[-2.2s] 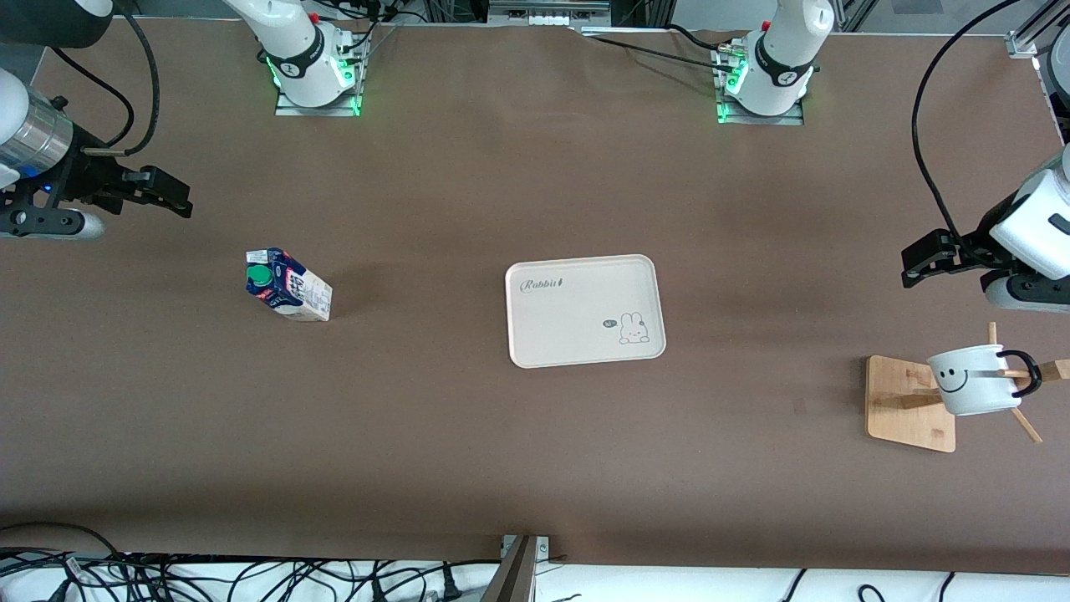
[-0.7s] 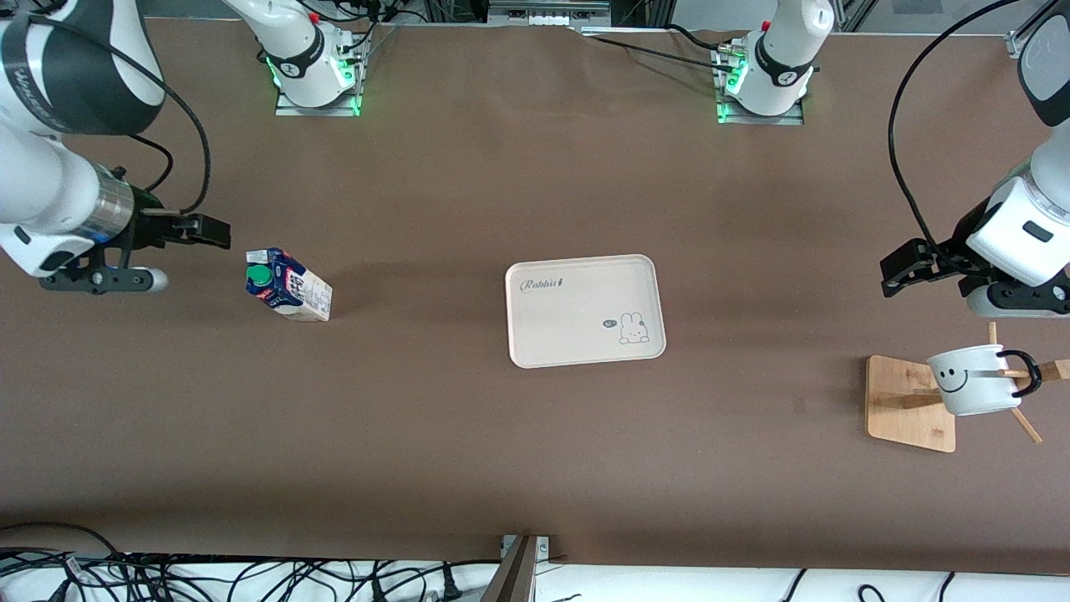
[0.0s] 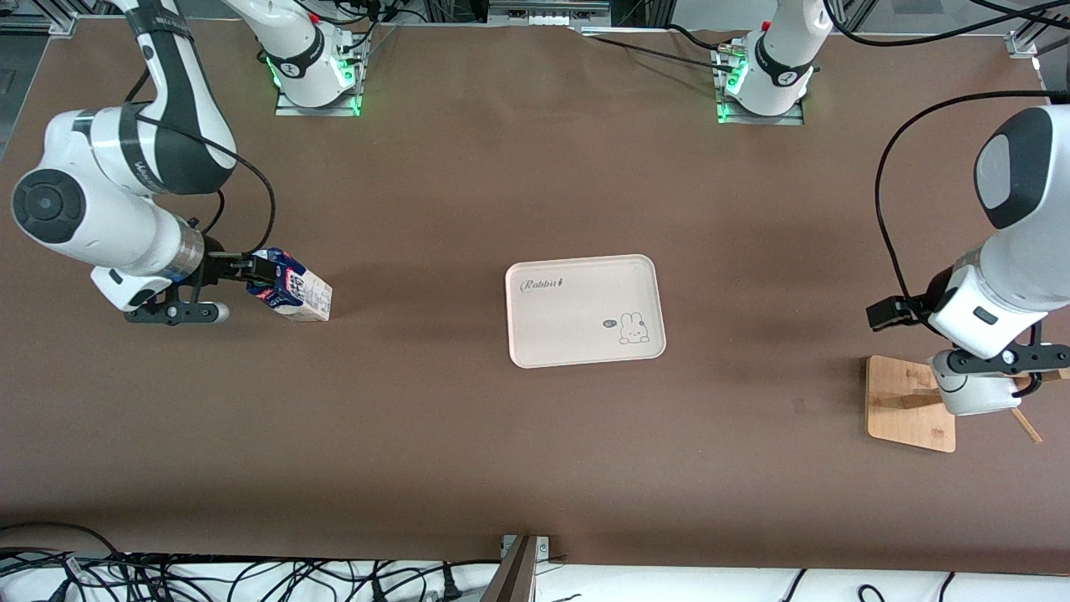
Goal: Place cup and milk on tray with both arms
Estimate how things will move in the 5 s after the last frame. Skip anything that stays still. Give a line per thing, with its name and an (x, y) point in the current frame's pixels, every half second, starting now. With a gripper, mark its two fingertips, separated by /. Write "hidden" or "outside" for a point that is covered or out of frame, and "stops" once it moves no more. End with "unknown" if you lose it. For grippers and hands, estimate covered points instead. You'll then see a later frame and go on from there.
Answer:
blue and white milk carton: (289, 286) (289, 286) (357, 285) (425, 284) (497, 281) (527, 277) stops
white smiley cup: (978, 380) (978, 380) (978, 380) (978, 380) (981, 385) (986, 394) (985, 394) (934, 387) (856, 377) (777, 367) (723, 352)
robot's left gripper: (874, 324)/(939, 320) (899, 335)/(965, 327) (908, 337)/(958, 314) (914, 352)/(947, 326) (932, 386)/(947, 371) (938, 392)/(951, 379) (940, 386)/(943, 383) (926, 386)/(929, 384) (854, 371)/(859, 369) (750, 336)/(755, 335) (678, 344)/(683, 344)
robot's right gripper: (216, 278)/(268, 278) (240, 280)/(286, 280) (255, 279)/(282, 279) (338, 265)/(367, 263) (468, 261)/(495, 258) (502, 260)/(529, 255) (502, 265)/(527, 260) (491, 269)/(539, 260) (464, 272)/(519, 268) (309, 283)/(368, 283) (204, 209)/(267, 207)

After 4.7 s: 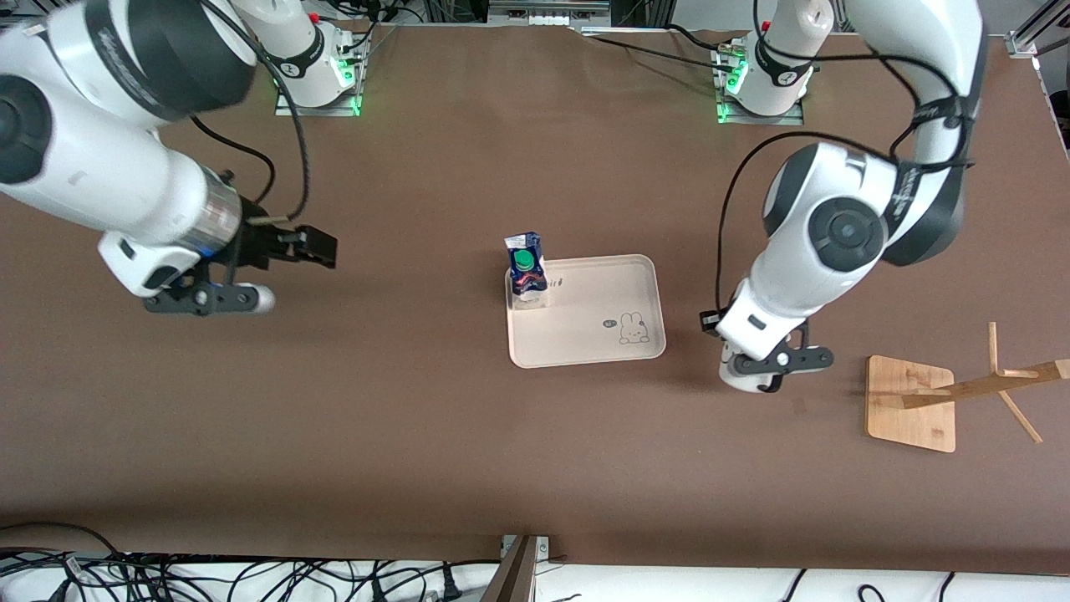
white smiley cup: (747, 363) (708, 346) (669, 329) hidden hidden hidden hidden hidden (634, 288) stops
robot's left gripper: (724, 335)/(729, 335) (645, 335)/(650, 335) (629, 321)/(634, 320) (623, 311)/(627, 311) (615, 302)/(619, 301) (617, 297)/(621, 297) (616, 278)/(620, 278) (608, 276)/(623, 276) (599, 286)/(644, 286) (685, 323)/(739, 325) (711, 336)/(769, 343)
robot's right gripper: (268, 262)/(330, 261) (169, 186)/(233, 183) (135, 192)/(201, 189) (131, 195)/(197, 192) (119, 193)/(187, 190) stops

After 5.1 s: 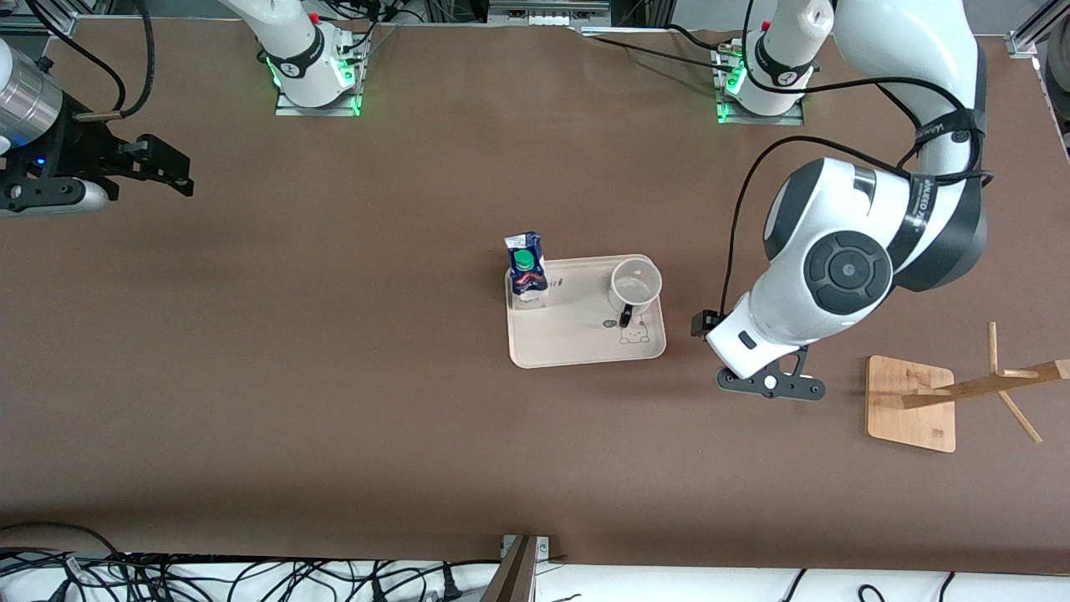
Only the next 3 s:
robot's left gripper: (708, 336)/(767, 342) (719, 287)/(784, 297) (800, 256)/(870, 265) (866, 249)/(935, 254) (873, 241)/(941, 245) stops

